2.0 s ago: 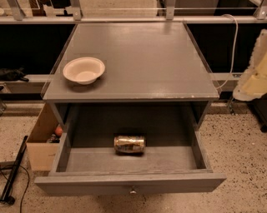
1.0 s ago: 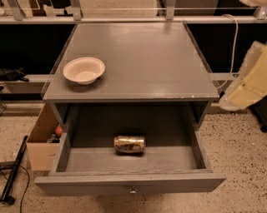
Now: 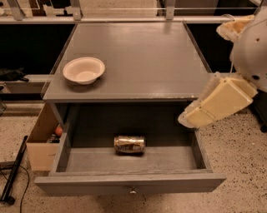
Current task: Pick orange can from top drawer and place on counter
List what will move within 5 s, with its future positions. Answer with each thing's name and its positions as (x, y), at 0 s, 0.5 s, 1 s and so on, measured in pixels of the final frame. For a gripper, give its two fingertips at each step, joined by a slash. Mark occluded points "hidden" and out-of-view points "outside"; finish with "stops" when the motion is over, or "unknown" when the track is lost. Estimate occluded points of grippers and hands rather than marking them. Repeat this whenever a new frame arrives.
robot gripper: (180, 120)/(218, 30) (179, 124)/(216, 35) (179, 134)/(212, 55) (185, 143)/(208, 72) (182, 146)/(201, 81) (174, 149)/(191, 88) (168, 151)/(181, 97) (165, 156)/(178, 101) (159, 164)/(170, 109) (153, 167)/(161, 114) (147, 171)/(153, 118)

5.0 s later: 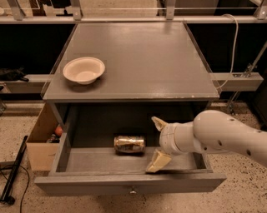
robot gripper: (147, 171)/(153, 118) (142, 171)/(145, 118) (141, 168)/(145, 117) (138, 166)/(140, 117) (137, 164)/(139, 117) (135, 163)/(136, 116) (132, 166)/(134, 119) (130, 157)/(132, 126) (129, 151)/(131, 131) stops

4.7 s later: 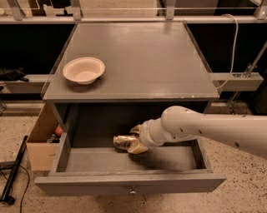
orange can: (129, 142) (131, 143) (137, 140) (145, 136) (151, 125) (155, 110) (160, 95) (164, 68) (160, 64) (154, 59) (151, 60)
robot gripper: (129, 151)/(131, 131) (130, 153)/(133, 132) (136, 151)/(139, 130) (143, 149)/(147, 126) (149, 139)/(153, 114) (154, 124)/(158, 98) (158, 110)/(162, 82) (163, 85)/(168, 53) (159, 81)/(164, 49) (155, 74)/(158, 44) (151, 73)/(153, 47)

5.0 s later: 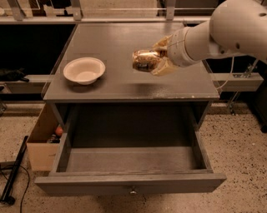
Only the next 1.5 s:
orange can: (151, 60) (151, 63) (150, 66) (150, 68)

